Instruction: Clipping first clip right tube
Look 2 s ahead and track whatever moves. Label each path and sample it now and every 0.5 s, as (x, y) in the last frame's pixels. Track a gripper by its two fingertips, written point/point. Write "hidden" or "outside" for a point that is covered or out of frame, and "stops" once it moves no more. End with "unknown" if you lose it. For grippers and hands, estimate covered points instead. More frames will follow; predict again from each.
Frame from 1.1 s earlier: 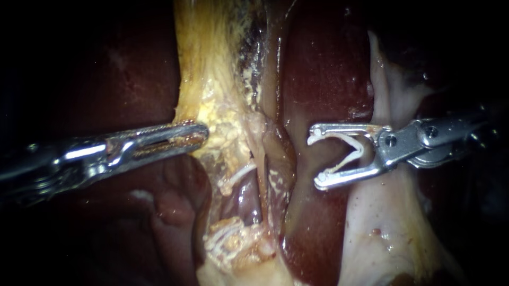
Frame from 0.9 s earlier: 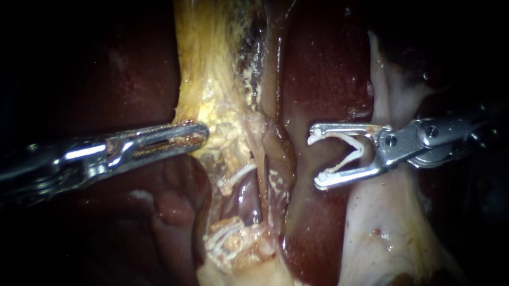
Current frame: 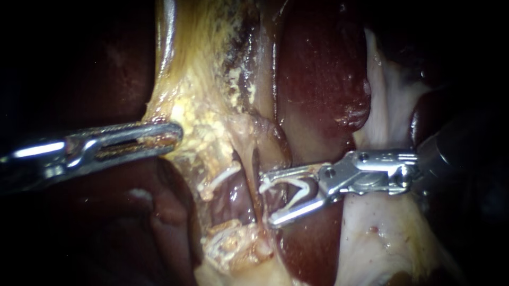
white surgical clip: (287, 197) (270, 200) (267, 220) (261, 238) (264, 230)
right gripper: (262, 179)/(270, 222) (243, 184)/(255, 225) (239, 212)/(257, 250) (234, 234)/(251, 266) (239, 236)/(247, 248)

